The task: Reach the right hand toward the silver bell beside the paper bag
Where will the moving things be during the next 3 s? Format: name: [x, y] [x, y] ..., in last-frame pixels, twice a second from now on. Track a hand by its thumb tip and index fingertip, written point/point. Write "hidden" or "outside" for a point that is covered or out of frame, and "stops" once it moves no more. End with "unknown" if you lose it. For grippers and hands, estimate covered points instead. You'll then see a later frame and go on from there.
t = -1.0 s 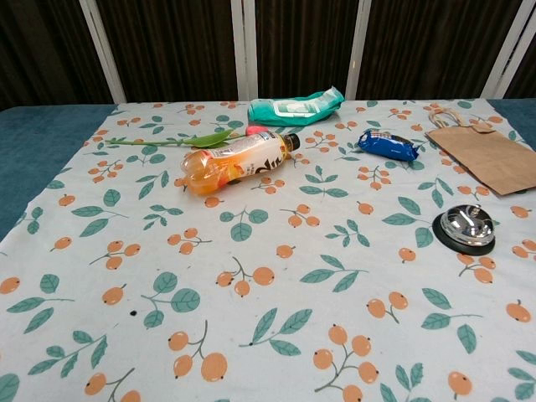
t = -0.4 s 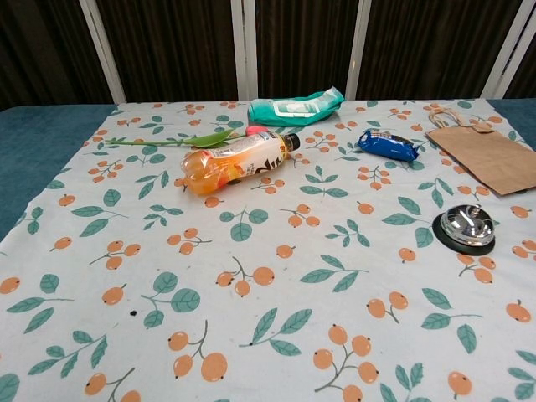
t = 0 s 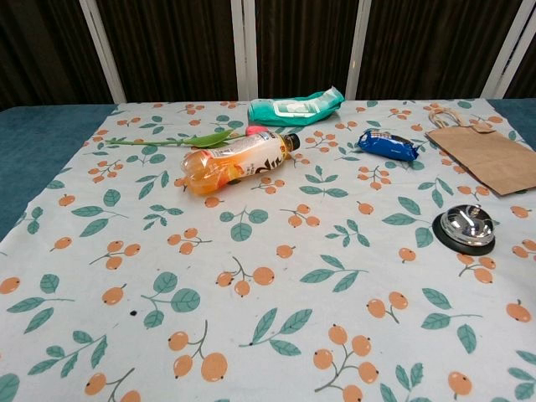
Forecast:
right robot hand: outside [534, 141]/[487, 96] [475, 162]/[430, 120] [435, 191]/[398, 155] [417, 208]/[382, 174] [448, 162]/[408, 122] [496, 102]/[446, 54]

